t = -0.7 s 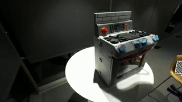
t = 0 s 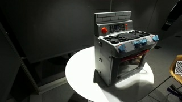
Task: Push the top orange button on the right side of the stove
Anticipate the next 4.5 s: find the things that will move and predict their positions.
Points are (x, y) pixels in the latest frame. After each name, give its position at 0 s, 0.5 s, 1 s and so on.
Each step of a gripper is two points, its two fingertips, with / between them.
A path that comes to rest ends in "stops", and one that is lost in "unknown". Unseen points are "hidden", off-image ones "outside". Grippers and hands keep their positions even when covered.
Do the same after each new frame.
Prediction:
black robot gripper: (163, 30)/(166, 30) (152, 27)/(158, 26) (142, 24)/(150, 22) (133, 22)/(143, 20) (130, 23)/(141, 21) (128, 25)/(138, 22) (126, 25)/(136, 23) (127, 25)/(137, 23) (131, 22)/(142, 20) (143, 16)/(154, 15)

